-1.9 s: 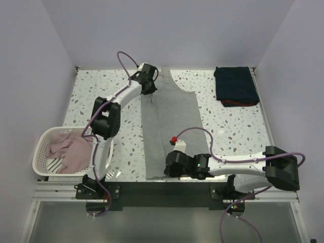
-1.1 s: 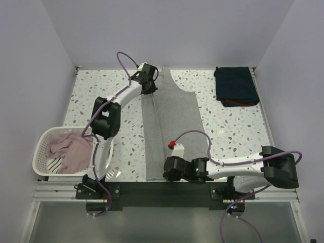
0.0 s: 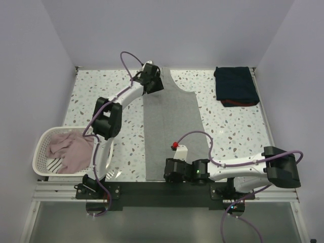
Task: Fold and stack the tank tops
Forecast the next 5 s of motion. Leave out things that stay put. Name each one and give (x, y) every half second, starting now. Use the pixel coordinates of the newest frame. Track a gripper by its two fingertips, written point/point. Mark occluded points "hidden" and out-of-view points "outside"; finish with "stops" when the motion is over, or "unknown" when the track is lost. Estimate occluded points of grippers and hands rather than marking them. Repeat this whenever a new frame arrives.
grey tank top: (174, 128) (174, 128) (170, 124) (165, 118) (165, 118) (165, 118) (164, 119) (160, 123) stops
robot's left gripper: (156, 90)/(163, 88) (152, 99)/(153, 98) (144, 95)/(145, 95) (141, 89)/(147, 87) (160, 106)/(166, 105) (168, 139)/(173, 140) (164, 146)/(168, 147) (156, 152)/(160, 153) (158, 148)/(164, 150) (181, 164)/(189, 168) (188, 170)/(194, 174)
robot's right gripper: (164, 176)/(171, 175) (176, 141)/(181, 141) (186, 128)/(192, 129) (195, 114)/(201, 115) (188, 94)/(193, 95) (186, 88)/(191, 89) (185, 86)/(189, 86) (186, 90)/(190, 91) (185, 93)/(187, 93) stops

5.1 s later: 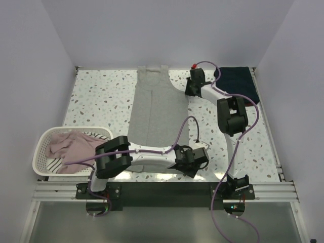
grey tank top: (159, 124) (159, 124) (166, 124) (167, 123) (164, 122) (160, 121) stops
robot's left gripper: (188, 171)/(193, 174) (190, 172)/(190, 172) (196, 174)/(196, 174) (183, 170)/(183, 170) (171, 168)/(171, 168) (162, 168)/(162, 168) (157, 169)/(157, 169) (153, 171)/(153, 171) (152, 172)/(152, 172) (151, 174)/(151, 174) (148, 168)/(154, 168)
robot's right gripper: (186, 93)/(187, 93) (187, 93)/(187, 93) (196, 94)/(197, 94) (197, 95)/(197, 95) (192, 91)/(192, 91) (184, 81)/(184, 81) (173, 85)/(173, 85) (168, 87)/(168, 87) (167, 88)/(167, 88) (166, 87)/(166, 87) (162, 88)/(168, 89)

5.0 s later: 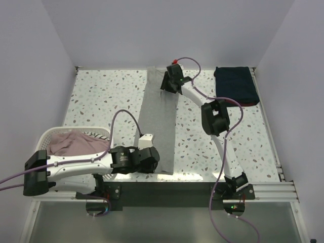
robot's left gripper: (149, 166)/(155, 167) (170, 159)/(170, 159) (171, 166)/(171, 166) (175, 169)/(175, 169) (180, 168)/(180, 168) (179, 159)/(184, 161) (136, 156)/(148, 154) (128, 170)/(140, 167) (130, 172)/(140, 169) (138, 170)/(143, 168) (142, 169)/(142, 169)
robot's right gripper: (162, 88)/(168, 89) (176, 85)/(178, 86) (176, 91)/(176, 92) (178, 88)/(179, 88) (180, 85)/(183, 86) (183, 80)/(192, 82) (173, 128)/(183, 128) (186, 168)/(195, 169) (178, 169)/(187, 172) (176, 172)/(181, 175) (178, 173)/(178, 173)

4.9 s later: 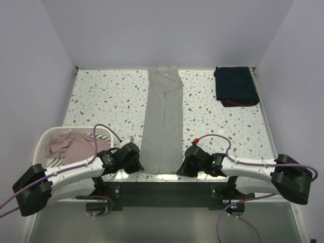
grey tank top: (164, 121) (162, 126) (162, 120) (163, 111) (163, 108) (163, 105) (163, 104) (163, 104) (163, 104) (163, 104) (163, 107)
robot's left gripper: (142, 169)/(142, 169) (141, 181)/(141, 181) (141, 157)/(141, 157) (145, 128)/(145, 128) (149, 106)/(149, 106) (145, 100)/(153, 97) (136, 108)/(143, 105) (134, 136)/(144, 132) (140, 134)/(146, 130) (141, 135)/(146, 131) (146, 134)/(146, 134)
robot's right gripper: (178, 173)/(178, 174) (180, 182)/(181, 182) (178, 163)/(178, 163) (177, 135)/(177, 135) (178, 108)/(178, 108) (174, 101)/(181, 102) (178, 112)/(185, 113) (180, 136)/(187, 137) (177, 135)/(184, 137) (176, 133)/(183, 136) (180, 135)/(180, 135)

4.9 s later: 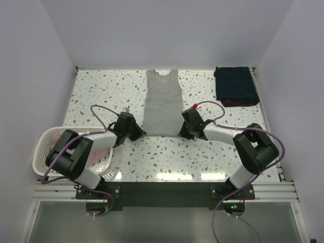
grey tank top: (163, 104) (162, 127) (163, 127) (162, 119) (161, 113) (160, 111) (160, 112) (160, 119) stops
robot's left gripper: (145, 133)/(145, 133) (145, 158)/(145, 158) (144, 142)/(144, 142) (142, 107)/(142, 107) (141, 89)/(149, 84) (141, 89)/(143, 88) (147, 126)/(147, 126) (170, 136)/(170, 136) (169, 120)/(173, 119) (152, 119)/(156, 118) (145, 122)/(150, 122)
robot's right gripper: (179, 134)/(180, 135) (181, 156)/(181, 156) (182, 145)/(182, 145) (186, 113)/(186, 113) (181, 87)/(190, 89) (172, 109)/(179, 110) (171, 128)/(177, 128) (176, 105)/(185, 107) (185, 109)/(197, 111) (176, 121)/(186, 124) (171, 121)/(176, 122)

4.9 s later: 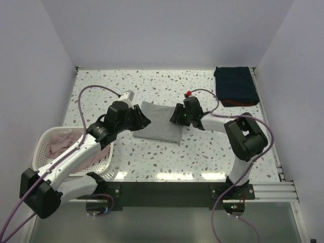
grey tank top: (160, 122) (170, 117) (188, 102) (204, 88) (213, 81) (220, 77) (227, 79) (231, 83) stops
robot's left gripper: (146, 122)/(150, 121) (142, 123)/(146, 122) (138, 122)/(143, 122) (139, 121)/(143, 121) (140, 122)/(144, 122) (140, 123)/(144, 123) (140, 123)/(144, 123) (141, 124)/(145, 124) (142, 124)/(146, 124) (140, 120)/(146, 120) (138, 124)/(144, 123)
robot's right gripper: (171, 121)/(178, 122) (184, 116)/(184, 116) (204, 87)/(204, 87) (216, 74)/(216, 74) (221, 64)/(221, 64) (228, 61)/(228, 61) (239, 66)/(239, 66) (247, 73)/(251, 71) (242, 72)/(258, 70) (221, 77)/(239, 79) (184, 125)/(202, 124)

